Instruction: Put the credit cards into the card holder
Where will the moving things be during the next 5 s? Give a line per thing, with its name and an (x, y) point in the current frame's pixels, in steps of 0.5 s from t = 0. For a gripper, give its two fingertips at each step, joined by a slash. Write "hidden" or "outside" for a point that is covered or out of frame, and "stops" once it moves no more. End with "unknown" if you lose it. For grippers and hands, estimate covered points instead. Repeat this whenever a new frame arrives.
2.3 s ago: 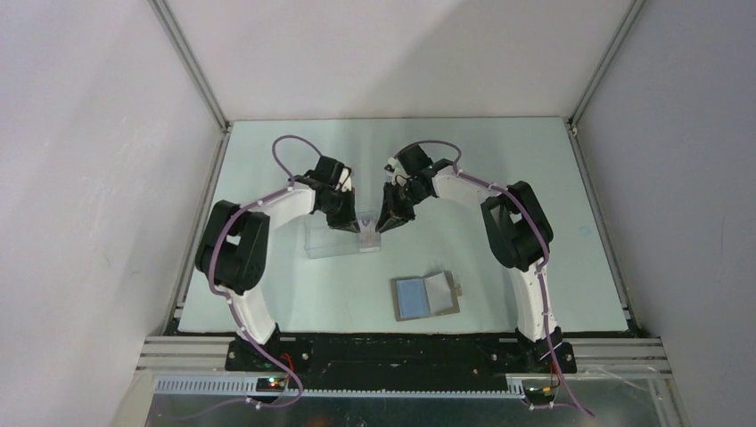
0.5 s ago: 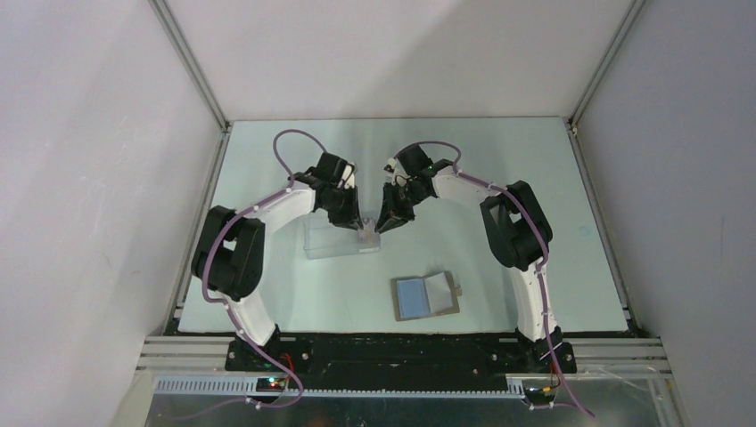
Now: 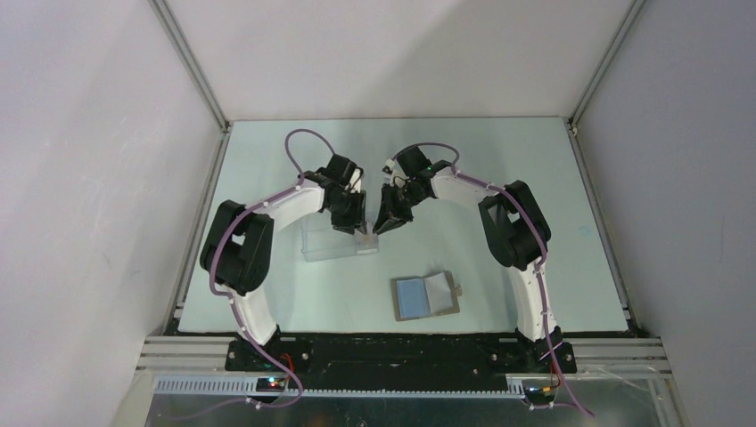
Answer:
white patterned credit card: (365, 235) (366, 235) (366, 235) (366, 235) (366, 235) (366, 235) (366, 235) (366, 234) (365, 232) (363, 226) (362, 220)
robot's left gripper: (355, 233)/(365, 232) (353, 235)/(359, 235) (355, 233)/(359, 233) (357, 235)/(358, 235) (357, 234)/(357, 234) (357, 233)/(357, 233) (359, 229)/(361, 230) (361, 228)/(366, 228) (370, 223)/(375, 223) stops

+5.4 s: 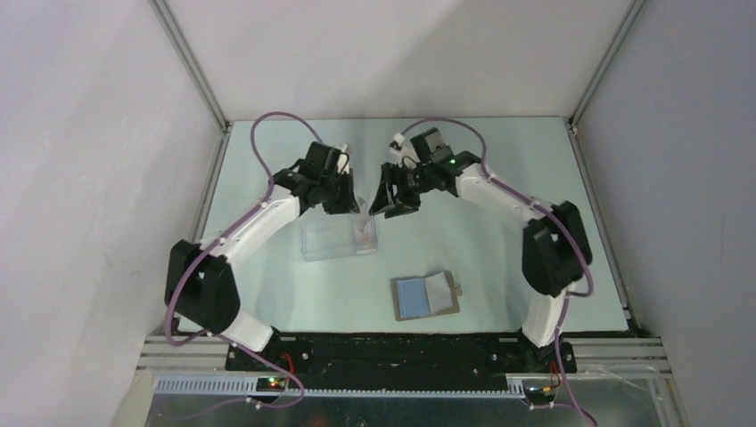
white patterned credit card: (361, 215) (362, 212) (373, 212) (377, 218) (381, 224) (396, 238) (420, 262) (436, 278) stops
robot's left gripper: (358, 210)/(358, 210) (353, 209)/(353, 209) (367, 210)/(367, 210) (371, 214)/(371, 214) (371, 218)/(372, 217) (370, 243)/(376, 235) (384, 272)/(385, 271) (384, 287)/(384, 287) (387, 289)/(387, 289) stops
robot's right gripper: (372, 213)/(385, 215) (400, 214)/(412, 217) (402, 220)/(404, 222) (386, 214)/(385, 217) (381, 219)/(381, 219) (411, 234)/(411, 234) (438, 275)/(438, 275) stops

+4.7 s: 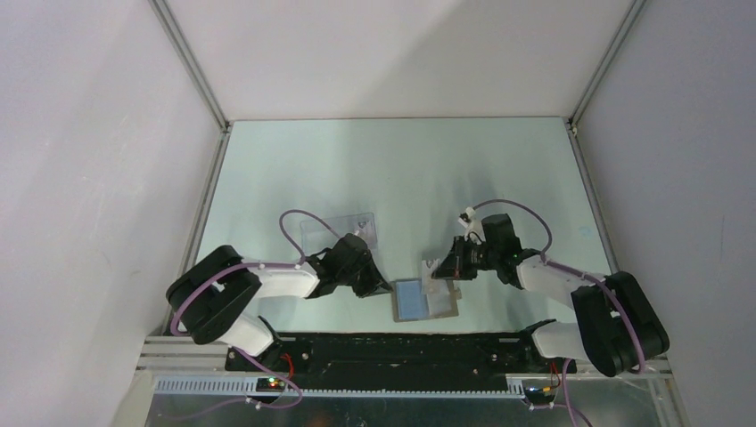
white patterned credit card: (433, 277) (433, 281) (430, 286) (432, 294) (431, 300) (426, 301) (424, 301) (424, 303) (423, 304) (415, 304) (410, 304)
robot's right gripper: (433, 274)/(433, 274) (433, 279)/(433, 279) (431, 284)/(431, 284) (435, 295)/(435, 295) (432, 299)/(432, 299) (428, 299)/(428, 299) (425, 299)/(425, 299) (420, 297)/(431, 300) (412, 296)/(426, 300) (403, 297)/(419, 302) (396, 299)/(416, 304)

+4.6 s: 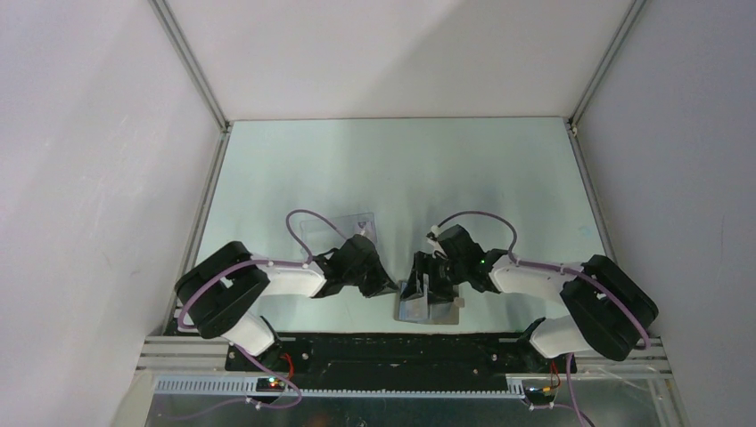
white patterned credit card: (413, 304) (409, 304) (410, 307) (416, 309) (410, 311) (401, 307) stops
open card holder with blue sleeves: (428, 303) (423, 303) (423, 304) (429, 305) (423, 311) (414, 305) stops
robot's left gripper: (398, 289)/(398, 289) (397, 288)/(397, 288) (385, 291)/(387, 290) (386, 296)/(386, 295) (392, 295)/(392, 295) (382, 286)/(384, 285) (375, 284)/(383, 280) (382, 295)/(388, 292) stops
robot's right gripper: (402, 298)/(421, 302) (395, 299)/(414, 305) (398, 303)/(422, 303) (411, 308)/(427, 306) (415, 312)/(421, 312) (407, 306)/(411, 306) (402, 296)/(414, 295) (413, 302)/(414, 302) stops

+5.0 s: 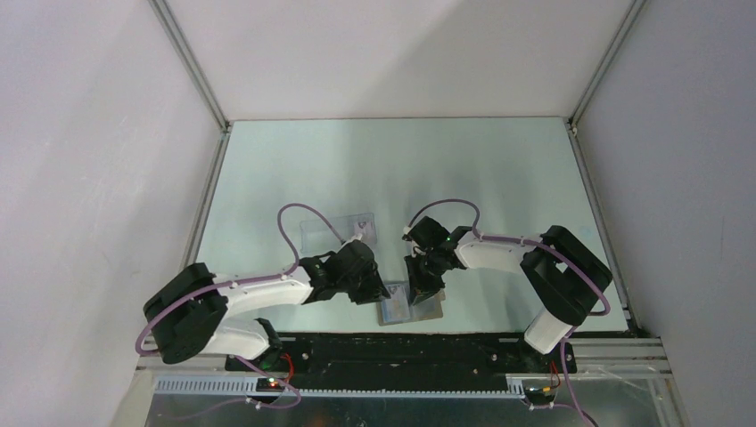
robot's left gripper: (382, 297)/(388, 295) (390, 295)/(390, 295) (398, 291)/(399, 290) (395, 290)/(406, 288) (388, 291)/(399, 290) (386, 295)/(394, 293) (386, 295)/(393, 294) (389, 294)/(389, 294) (397, 293)/(397, 293) stops
robot's right gripper: (411, 303)/(411, 303) (411, 303)/(411, 303) (415, 300)/(416, 300) (425, 290)/(426, 290) (415, 297)/(416, 297) (408, 302)/(408, 302) (409, 302)/(409, 302) (409, 302)/(409, 302) (410, 296)/(410, 296) (418, 282)/(418, 282) (416, 300)/(416, 300)

